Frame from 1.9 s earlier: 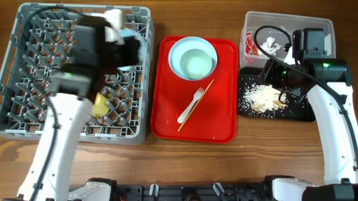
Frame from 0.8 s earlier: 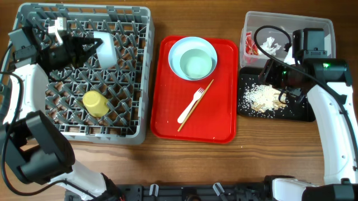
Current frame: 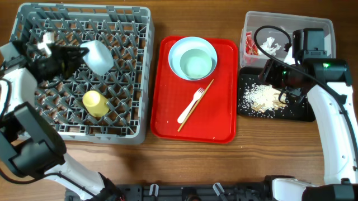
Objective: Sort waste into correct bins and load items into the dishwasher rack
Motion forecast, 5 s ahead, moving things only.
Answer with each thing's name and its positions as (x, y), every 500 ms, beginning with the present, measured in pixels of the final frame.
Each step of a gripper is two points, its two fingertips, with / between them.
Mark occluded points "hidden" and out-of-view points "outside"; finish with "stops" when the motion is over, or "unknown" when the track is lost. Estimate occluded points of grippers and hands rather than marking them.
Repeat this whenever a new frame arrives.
light blue bowl: (97, 58) (92, 68) stops
mint green bowl: (196, 64) (196, 64) (196, 64) (196, 64) (196, 64) (189, 63) (177, 64) (173, 65) (171, 56) (146, 30) (132, 24)
light blue plate: (192, 58) (192, 58) (192, 58) (192, 58) (192, 58) (191, 59) (180, 57) (178, 60) (184, 67) stops
robot's left gripper: (88, 54)/(87, 51) (65, 71)/(63, 59) (62, 55)/(65, 43) (126, 41)/(143, 35) (178, 37)/(202, 45) (188, 67)/(206, 77) (183, 77)/(188, 80) (185, 74)/(185, 74) (192, 63)/(192, 63) (144, 19)/(144, 19) (125, 13)/(125, 13)
robot's right gripper: (261, 75)/(279, 83) (261, 75)/(279, 83) (260, 75)/(280, 84) (257, 73)/(285, 86) (273, 74)/(298, 90) stops

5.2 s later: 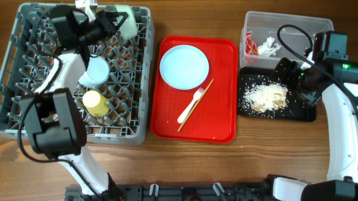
mint green bowl: (126, 22) (120, 23) (116, 40) (110, 42) stops
light blue plate: (184, 67) (184, 67) (184, 67) (184, 67) (184, 67) (184, 67) (184, 67) (179, 63) (176, 61) (177, 57) (165, 42)
robot's left gripper: (128, 16)/(128, 16) (120, 22)/(120, 21) (96, 33)/(98, 19) (93, 22)/(96, 10) (162, 44)/(182, 39) (185, 50)/(211, 58) (188, 68)/(209, 78) (194, 79)/(198, 81) (195, 79)/(195, 79) (198, 67)/(198, 67) (187, 44)/(187, 44)

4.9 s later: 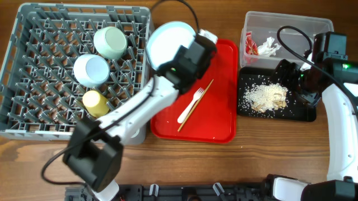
light blue plate: (173, 47) (146, 32) (139, 32) (132, 42) (130, 51) (140, 65) stops
robot's left gripper: (194, 51)/(194, 51) (162, 25)/(162, 25) (142, 18)/(142, 18) (129, 22)/(129, 22) (112, 30)/(117, 24) (107, 29)/(107, 29) (107, 29)/(107, 29) (107, 29)/(107, 29) (106, 29)/(108, 25) (136, 39)/(143, 36) (178, 74)/(201, 78)

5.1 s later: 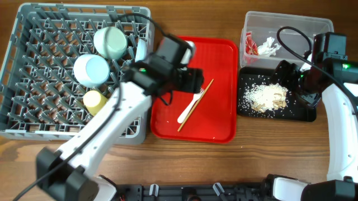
white plastic fork: (191, 105) (191, 105) (191, 105) (191, 105) (190, 105) (190, 105) (191, 101) (192, 95) (193, 95) (196, 96) (199, 97)
wooden chopstick: (196, 106) (196, 106) (196, 106) (196, 106) (196, 106) (198, 106) (200, 107) (204, 107) stops
robot's left gripper: (182, 78)/(203, 82) (192, 86)/(206, 90) (188, 86)/(201, 90) (188, 88)/(201, 92) (189, 93)/(201, 96) (190, 93)/(198, 96) (192, 94)/(196, 95) (194, 94)/(194, 94) (194, 94)/(194, 94) (195, 90)/(195, 90) (196, 76)/(209, 80)

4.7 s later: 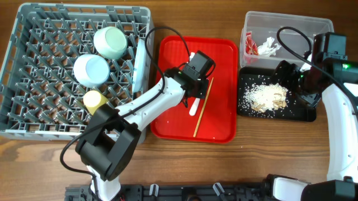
white plastic fork: (199, 97) (199, 97) (199, 97) (199, 93) (198, 94) (191, 97) (156, 97) (128, 93) (122, 88) (121, 92) (121, 98)
robot's left gripper: (194, 86)/(199, 87) (198, 74)/(211, 77) (198, 78)/(210, 82) (202, 86)/(207, 87) (204, 87)/(204, 87) (198, 88)/(198, 89) (164, 82)/(164, 82) (125, 80)/(125, 80) (125, 75)/(125, 75) (118, 72)/(118, 73) (111, 71)/(127, 78)

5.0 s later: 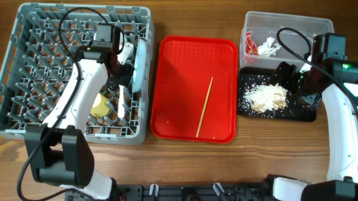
wooden chopstick: (205, 107) (205, 107) (205, 107) (205, 107) (205, 107) (205, 107) (205, 108) (205, 108) (200, 98) (167, 71) (141, 69)
robot's left gripper: (111, 71)/(127, 78) (113, 63)/(123, 67) (144, 59)/(167, 64) (190, 84)/(214, 96) (196, 104)/(212, 113) (201, 111)/(206, 113) (203, 112)/(204, 113) (203, 113)/(203, 113) (197, 103)/(197, 103) (164, 78)/(164, 78) (122, 74)/(122, 74)

